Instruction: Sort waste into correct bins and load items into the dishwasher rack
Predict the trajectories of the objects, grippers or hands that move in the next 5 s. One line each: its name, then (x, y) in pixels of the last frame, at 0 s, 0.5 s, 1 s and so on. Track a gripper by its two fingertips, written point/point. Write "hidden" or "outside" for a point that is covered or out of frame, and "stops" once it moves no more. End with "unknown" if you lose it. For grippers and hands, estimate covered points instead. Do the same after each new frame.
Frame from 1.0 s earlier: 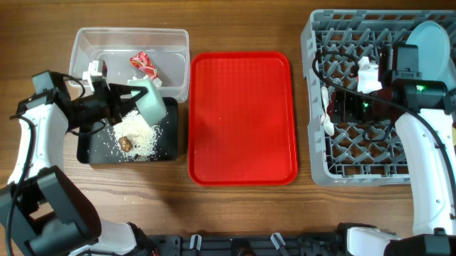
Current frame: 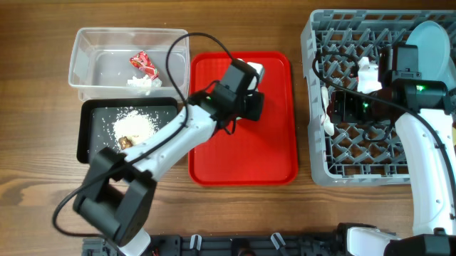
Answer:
mint green bowl: hidden hidden (256, 101) (259, 99) (286, 83) (397, 35) (402, 46) (378, 61) (363, 70) stops
robot's left gripper: (257, 101)/(258, 101) (250, 103)/(262, 106) (171, 82)/(198, 80) (161, 86)/(191, 81) (162, 76)/(192, 71) (162, 72)/(193, 67) (162, 72)/(192, 68) (162, 73)/(192, 68) (159, 87)/(193, 82) (129, 138)/(163, 126) (120, 142)/(157, 134)
robot's right gripper: (329, 111)/(359, 113) (329, 111)/(359, 113) (283, 80)/(310, 75) (271, 104)/(280, 104) (313, 59)/(314, 59) (443, 16)/(443, 16) (416, 44)/(416, 44) (373, 71)/(393, 66) (310, 66)/(338, 61) (321, 97)/(359, 94) (326, 114)/(367, 108)

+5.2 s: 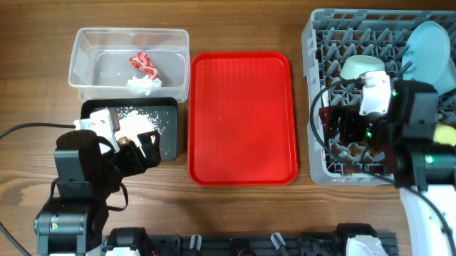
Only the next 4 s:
robot's right gripper: (321, 111)/(359, 107) (327, 115)/(369, 108) (313, 133)/(354, 122) (314, 135)/(353, 128) stops

